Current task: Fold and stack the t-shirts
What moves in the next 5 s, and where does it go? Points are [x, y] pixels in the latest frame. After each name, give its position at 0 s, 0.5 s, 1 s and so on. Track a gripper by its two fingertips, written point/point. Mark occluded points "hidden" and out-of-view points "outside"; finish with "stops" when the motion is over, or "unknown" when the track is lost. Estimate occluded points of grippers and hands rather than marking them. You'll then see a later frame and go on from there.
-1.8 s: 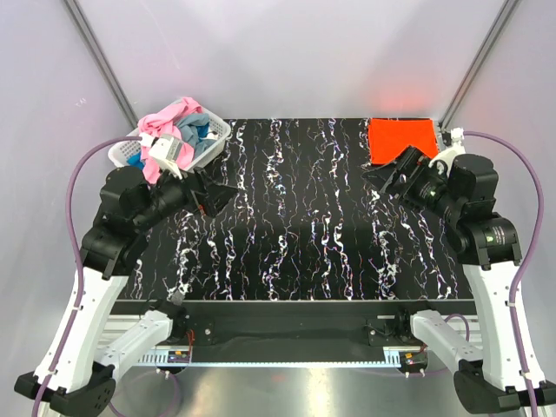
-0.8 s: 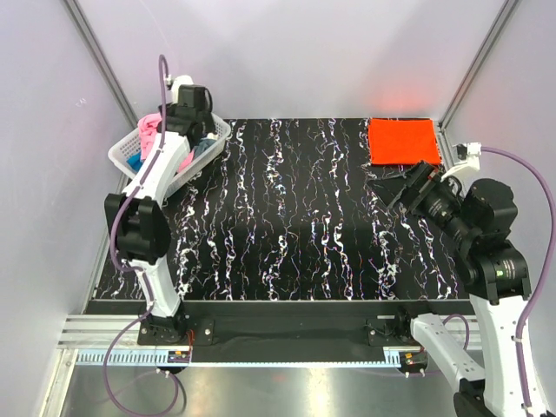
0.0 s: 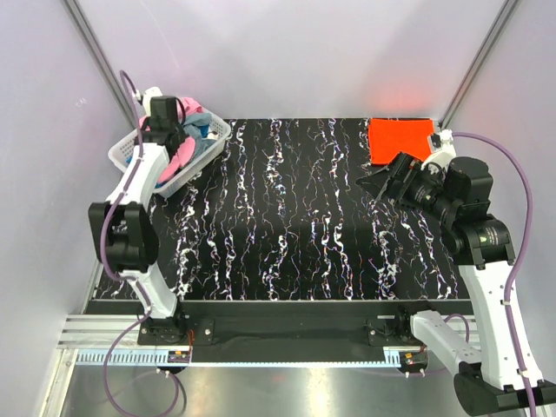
pink t-shirt: [169, 139] [193, 132] [231, 191] [263, 239] stops
grey-blue t-shirt: [193, 133] [203, 163] [195, 160] [187, 156] [186, 149] [175, 141] [163, 148] stops
robot's left gripper: [174, 136]/[174, 136] [177, 60]/[177, 60] [284, 227]/[289, 229] [215, 171]/[243, 170] [214, 180]/[216, 180] [157, 107]/[157, 107] [164, 141]/[185, 142] [217, 189]/[240, 193] [192, 233]/[213, 225] [221, 206]/[231, 203] [218, 210]/[225, 208]
robot's right gripper: [358, 181]/[380, 187] [359, 186]/[380, 194] [356, 197]/[376, 209] [353, 198]/[372, 210] [351, 196]/[370, 207] [350, 194]/[369, 205] [350, 193]/[369, 205] [329, 230]/[347, 241] [277, 223]/[290, 223] [294, 235]/[309, 235] [297, 242]/[311, 242]

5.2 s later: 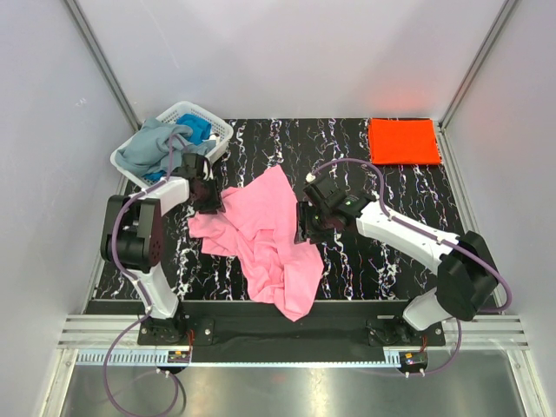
pink t-shirt: [263, 239] [263, 239] [263, 239] [263, 239] [263, 239] [263, 239] [263, 239] [263, 239] [263, 237] [260, 235] [255, 228]
robot's left gripper: [217, 212]/[224, 210] [215, 206]/[224, 204] [219, 205]/[223, 204] [224, 198]/[228, 197] [218, 198]/[224, 197] [215, 202]/[222, 202] [217, 204]/[224, 205] [222, 205]/[223, 205] [228, 188]/[228, 188] [221, 152]/[221, 152] [195, 138]/[195, 138]
robot's right gripper: [296, 242]/[310, 242] [296, 240]/[310, 240] [296, 240]/[310, 240] [296, 241]/[311, 240] [296, 241]/[311, 240] [296, 240]/[311, 240] [296, 240]/[311, 239] [296, 240]/[312, 240] [297, 248]/[315, 248] [283, 281]/[303, 277] [343, 241]/[345, 242]

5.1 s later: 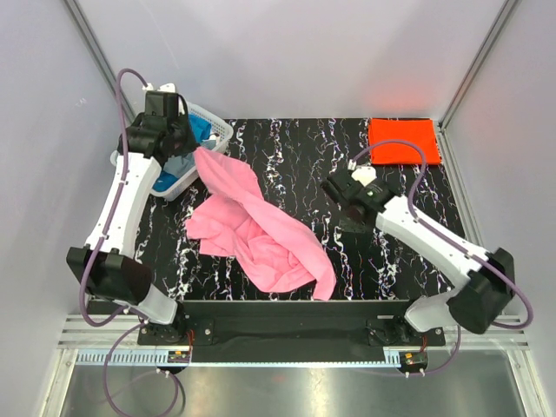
pink t-shirt: [254, 226] [253, 227] [251, 226] [251, 226] [251, 226] [250, 224] [249, 221] [270, 212] [308, 203] [293, 196] [279, 165]
robot's left gripper: [193, 145]/[193, 145] [190, 143]/[190, 143] [184, 140]/[184, 140] [184, 140]/[184, 140] [185, 141]/[185, 141] [185, 143]/[185, 143] [188, 142]/[188, 142] [152, 74]/[152, 74] [135, 99]/[135, 99] [186, 92]/[186, 92] [172, 82]/[172, 82]
robot's right gripper: [352, 227]/[355, 228] [309, 273]/[313, 272] [311, 296]/[316, 295] [312, 295]/[318, 294] [312, 294]/[318, 292] [314, 294]/[318, 293] [320, 282]/[320, 282] [403, 151]/[403, 151] [499, 149]/[499, 149] [388, 102]/[388, 102] [414, 89]/[414, 89]

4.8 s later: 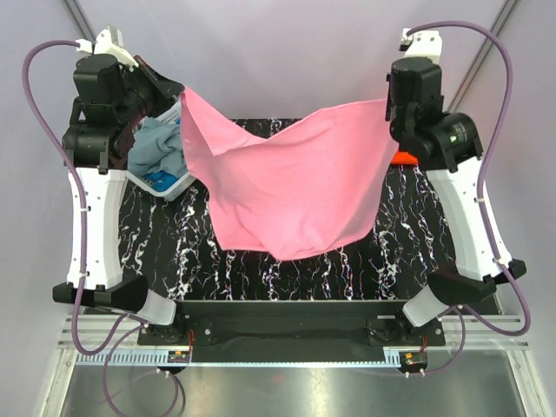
pink t-shirt: [291, 178] [265, 151] [308, 251] [283, 231] [305, 111] [301, 163] [294, 218] [291, 221] [281, 196] [274, 214] [285, 214]
robot's left gripper: [180, 85]/[180, 85] [128, 92]/[128, 92] [93, 117]/[93, 117] [209, 88]/[209, 88] [187, 49]/[187, 49] [188, 177]/[188, 177] [191, 237]/[191, 237] [178, 230]/[178, 230] [153, 179]/[153, 179] [44, 149]/[44, 149] [133, 74]/[133, 74]
robot's right gripper: [405, 98]/[405, 98] [460, 132]/[460, 132] [512, 176]/[512, 176] [387, 103]/[387, 103] [479, 60]/[479, 60] [427, 199]/[427, 199] [396, 249]/[396, 249] [389, 251]/[389, 251] [432, 160]/[432, 160] [468, 177]/[468, 177] [437, 143]/[437, 143]

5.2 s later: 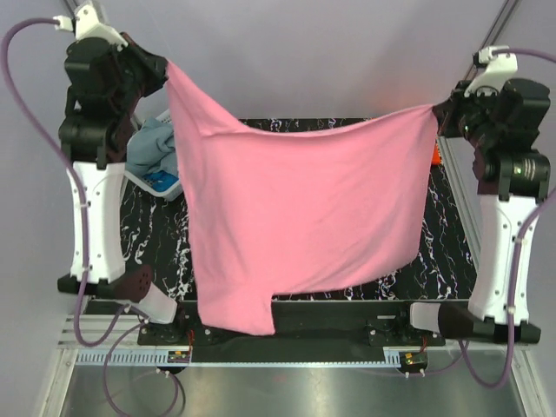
pink t-shirt: [291, 207] [302, 120] [277, 179] [285, 235] [297, 232] [284, 222] [276, 226] stops
robot's left gripper: [161, 58]/[161, 58] [117, 44]/[117, 44] [160, 183]/[160, 183] [160, 200]/[160, 200] [153, 167]/[153, 167] [149, 160]/[149, 160] [164, 177]/[164, 177] [172, 182]/[172, 182] [176, 180]/[176, 180] stops
robot's right gripper: [437, 107]/[437, 107] [481, 79]/[481, 79] [416, 200]/[416, 200] [409, 232]/[409, 232] [397, 199]/[397, 199] [377, 197]/[377, 197] [355, 203]/[368, 199] [353, 222]/[362, 232] [359, 245]/[363, 253] [356, 251]/[360, 260] [357, 253]/[358, 258]

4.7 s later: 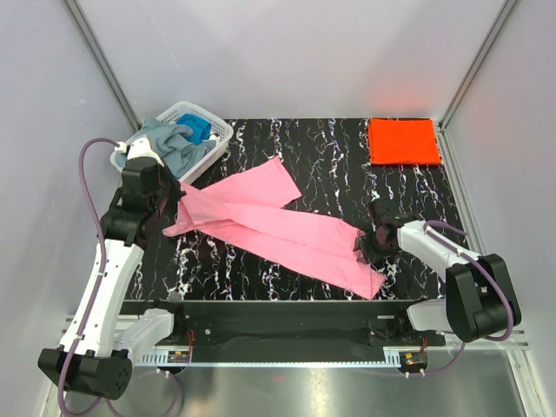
pink t-shirt: [276, 227] [276, 227] [291, 217] [302, 181] [312, 144] [312, 148] [302, 183] [298, 204] [299, 208] [301, 207] [303, 205]
robot's left gripper: [178, 182]/[178, 182] [179, 182]/[179, 182] [148, 141]/[148, 141] [77, 132]/[77, 132] [184, 30]/[184, 30] [161, 24]/[161, 24] [186, 186]/[186, 186] [187, 223]/[187, 223] [186, 227]/[186, 227] [194, 217]/[194, 217] [200, 200]/[200, 200]
robot's right gripper: [356, 252]/[359, 260] [358, 256]/[358, 256] [388, 180]/[388, 180] [442, 169]/[442, 169] [425, 49]/[425, 49] [481, 52]/[481, 52] [404, 225]/[404, 225] [397, 245]/[397, 245] [403, 244]/[403, 244] [406, 242]/[406, 242] [408, 242]/[408, 242]

